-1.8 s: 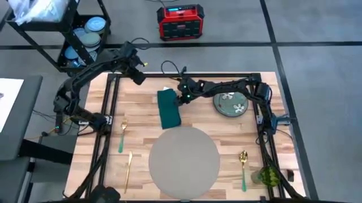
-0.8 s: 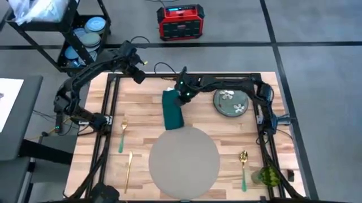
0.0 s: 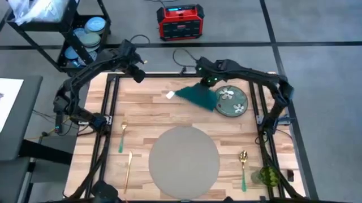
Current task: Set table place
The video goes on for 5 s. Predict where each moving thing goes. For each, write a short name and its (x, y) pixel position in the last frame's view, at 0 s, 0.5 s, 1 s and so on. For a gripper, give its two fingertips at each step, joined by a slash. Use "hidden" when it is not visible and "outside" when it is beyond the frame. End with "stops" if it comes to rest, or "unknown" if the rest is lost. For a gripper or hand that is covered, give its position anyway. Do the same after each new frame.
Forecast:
dark green cloth napkin: (199, 96) (195, 103) (188, 110) (180, 115) stops
left gripper: (140, 82)/(144, 78) (140, 83)/(144, 79) (141, 86)/(145, 83) (143, 91)/(147, 87) (146, 94)/(150, 90) (145, 96)/(149, 92) (140, 96)/(144, 92) (134, 95)/(139, 91) stops
right gripper: (201, 85)/(204, 87) (184, 106)/(188, 109) (174, 116)/(178, 119) (173, 111)/(179, 113) (172, 109)/(178, 111) (170, 109)/(177, 113) (170, 109)/(177, 115) (171, 110)/(177, 116) (171, 113)/(177, 117) (171, 116)/(176, 119) (171, 117)/(175, 120)

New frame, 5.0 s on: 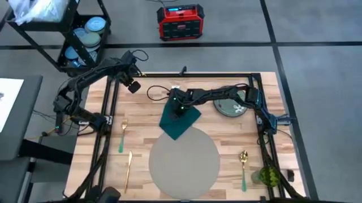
dark green cloth napkin: (179, 116) (179, 116) (179, 115) (178, 115) (178, 115) (181, 114) (189, 108) (193, 104) stops
left gripper: (134, 93)/(138, 90) (135, 92)/(139, 89) (136, 92)/(140, 88) (136, 91)/(141, 87) (139, 92)/(143, 88) (139, 93)/(143, 89) (144, 91)/(147, 87) (150, 98)/(154, 95) (154, 91)/(163, 86) stops
right gripper: (171, 117)/(175, 120) (176, 110)/(180, 112) (175, 105)/(179, 108) (167, 108)/(174, 112) (171, 118)/(177, 120) (173, 117)/(177, 120) (183, 115)/(187, 117) (191, 109)/(195, 110) (190, 106)/(194, 111) (188, 107)/(191, 113) (186, 108)/(190, 114)

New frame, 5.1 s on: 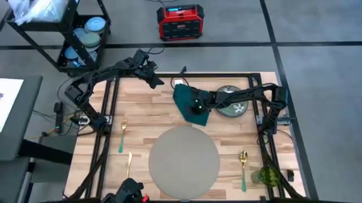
right gripper: (186, 108)/(189, 114) (186, 108)/(189, 114) (186, 108)/(189, 114) (186, 105)/(190, 111) (186, 103)/(189, 109) (186, 101)/(189, 107) (187, 100)/(190, 106) (186, 99)/(188, 105) (182, 101)/(185, 106) (181, 103)/(184, 108) (182, 104)/(184, 110)

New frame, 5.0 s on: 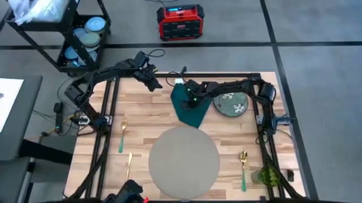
left gripper: (152, 91)/(162, 87) (152, 91)/(162, 87) (152, 91)/(162, 87) (152, 91)/(162, 87) (152, 91)/(162, 87) (152, 91)/(162, 87) (152, 92)/(162, 88) (153, 92)/(163, 89) (153, 92)/(163, 89) (153, 95)/(162, 92) (151, 98)/(161, 97)

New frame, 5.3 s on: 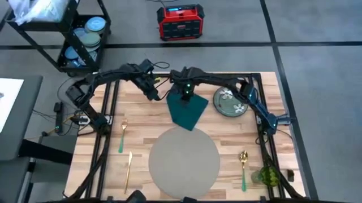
left gripper: (150, 100)/(159, 100) (149, 102)/(157, 102) (145, 98)/(151, 98) (143, 95)/(149, 94) (150, 99)/(158, 96) (158, 108)/(167, 103) (162, 114)/(172, 110) (162, 109)/(173, 110) (163, 108)/(173, 110) (166, 110)/(172, 111) (168, 111)/(171, 112)
right gripper: (180, 102)/(187, 105) (178, 106)/(184, 109) (176, 108)/(183, 110) (178, 109)/(185, 110) (185, 99)/(191, 100) (194, 85)/(200, 86) (204, 74)/(210, 77) (215, 66)/(221, 70) (219, 63)/(226, 67) stops

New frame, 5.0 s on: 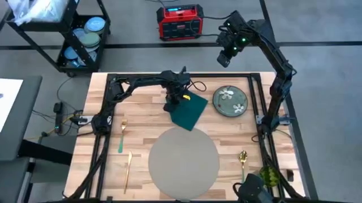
dark green cloth napkin: (186, 107) (186, 104) (186, 101) (187, 99) (184, 96) (182, 93) (182, 93) (178, 97) (166, 107) (154, 114) (153, 113)
left gripper: (168, 111)/(171, 112) (171, 105)/(174, 105) (173, 98)/(177, 98) (176, 92)/(179, 91) (175, 89)/(178, 89) (174, 87)/(178, 86) (175, 93)/(182, 91) (174, 108)/(178, 107) (162, 120)/(166, 120) (142, 124)/(146, 124) (118, 116)/(122, 115)

